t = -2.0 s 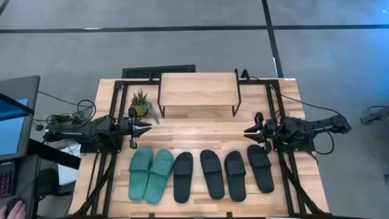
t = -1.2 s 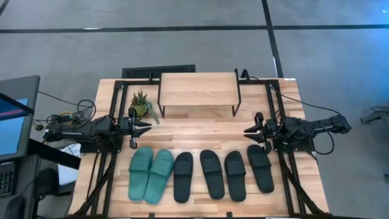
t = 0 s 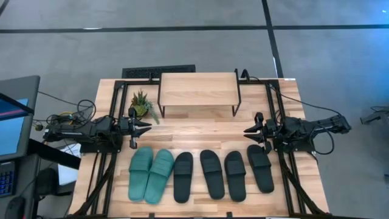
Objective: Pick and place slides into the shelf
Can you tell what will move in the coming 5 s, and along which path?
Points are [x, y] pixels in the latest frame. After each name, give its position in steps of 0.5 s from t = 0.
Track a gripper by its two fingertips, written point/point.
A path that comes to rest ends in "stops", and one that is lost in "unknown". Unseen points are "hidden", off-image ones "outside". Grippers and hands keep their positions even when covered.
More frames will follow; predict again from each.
robot's left gripper: [152, 125]/[152, 127] [151, 123]/[151, 125] [149, 121]/[149, 123] [143, 147]/[142, 150] [163, 162]/[161, 164] [176, 155]/[176, 157] [171, 160]/[170, 162] [169, 152]/[169, 154] [170, 147]/[171, 150] stops
robot's right gripper: [243, 135]/[242, 132] [245, 132]/[244, 129] [252, 125]/[250, 123] [261, 131]/[259, 127] [248, 147]/[246, 144] [225, 158]/[223, 152] [228, 165]/[227, 158] [250, 168]/[250, 162] [260, 170]/[261, 165] [264, 166]/[265, 161] [261, 167]/[261, 162]

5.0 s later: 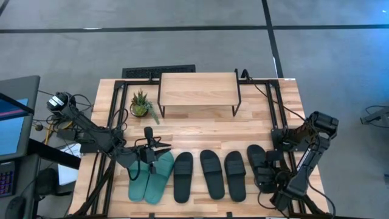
black slide sandal: [260, 168] [260, 168] [260, 168] [260, 166] [256, 164] [252, 162] [239, 141] [230, 123] [226, 107] [222, 91] [224, 89]
robot's right gripper: [261, 167]/[261, 162] [262, 165]/[262, 160] [261, 163]/[261, 159] [261, 158]/[261, 158] [261, 156]/[261, 156] [252, 152]/[252, 151] [237, 136]/[237, 136] [231, 112]/[231, 112] [224, 96]/[224, 95] [223, 81]/[223, 81] [222, 76]/[222, 76]

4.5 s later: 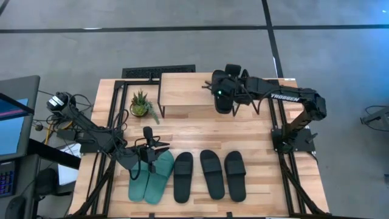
black slide sandal: [222, 91] [224, 89] [225, 86] [226, 84] [227, 85] [228, 87] stops
robot's right gripper: [223, 81]/[223, 81] [222, 76]/[222, 76] [225, 76]/[225, 76] [228, 77]/[228, 77] [229, 77]/[229, 77] [228, 79]/[228, 79] [229, 81]/[229, 81] [228, 85]/[228, 82] [228, 88]/[229, 83] [234, 107]/[234, 102] [237, 146]/[237, 140]

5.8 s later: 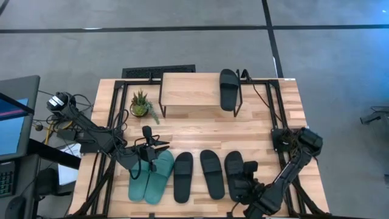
black slide sandal: [235, 176] [235, 176] [235, 175] [235, 173] [235, 172] [232, 165] [230, 159] [228, 152] [218, 138] [208, 120] [204, 101]
robot's right gripper: [238, 176]/[238, 171] [237, 175]/[237, 171] [236, 170]/[236, 167] [235, 168]/[235, 166] [233, 167]/[233, 165] [235, 163]/[235, 163] [236, 157]/[236, 157] [227, 144]/[227, 144] [217, 131]/[217, 131] [207, 111]/[207, 111] [203, 89]/[203, 89]

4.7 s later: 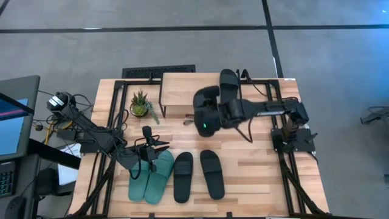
black slide sandal: [205, 112] [204, 94] [204, 87] [206, 86] [208, 85] [209, 85] [210, 86] stops
robot's right gripper: [204, 102]/[204, 102] [202, 85]/[202, 85] [204, 77]/[204, 77] [205, 75]/[205, 75] [206, 76]/[206, 76] [209, 78]/[209, 77] [210, 78]/[210, 78] [210, 80]/[210, 80] [211, 80]/[211, 80] stops

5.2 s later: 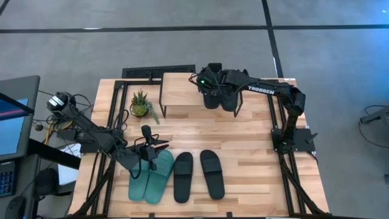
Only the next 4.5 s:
robot's left gripper: [170, 142]/[170, 144] [170, 142]/[170, 144] [170, 142]/[170, 144] [170, 142]/[170, 145] [170, 145]/[170, 147] [170, 147]/[171, 150] [171, 154]/[170, 157] [169, 152]/[169, 154] stops
robot's right gripper: [210, 83]/[210, 81] [209, 83]/[209, 80] [209, 90]/[209, 87] [215, 115]/[215, 112] [222, 147]/[221, 144] [233, 169]/[233, 166] [227, 172]/[227, 169] [216, 170]/[216, 167] [214, 174]/[214, 171] [211, 172]/[211, 165]

